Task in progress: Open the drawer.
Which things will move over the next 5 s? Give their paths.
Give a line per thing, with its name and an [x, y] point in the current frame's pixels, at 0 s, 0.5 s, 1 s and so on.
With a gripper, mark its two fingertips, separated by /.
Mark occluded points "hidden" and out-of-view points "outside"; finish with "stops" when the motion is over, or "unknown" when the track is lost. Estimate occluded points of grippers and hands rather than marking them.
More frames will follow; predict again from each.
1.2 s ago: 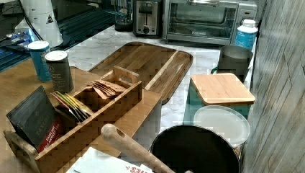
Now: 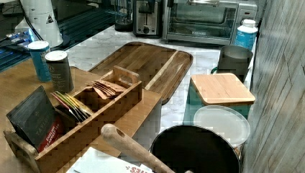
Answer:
wooden drawer: hidden hidden hidden hidden hidden hidden hidden hidden [94, 98] [101, 92] [111, 82]
black robot gripper: outside outside outside outside [117, 71]/[138, 66] [113, 79]/[134, 75] [109, 87]/[131, 84] [112, 85]/[133, 81] [115, 83]/[136, 79] [122, 77]/[142, 73] [131, 69]/[149, 66]

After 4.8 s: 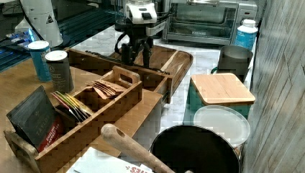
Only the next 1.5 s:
wooden drawer: [107, 86] [116, 77] [120, 74] [122, 72]
black robot gripper: [128, 72]/[146, 69] [135, 65]/[153, 62] [137, 62]/[154, 59] [139, 60]/[156, 57]

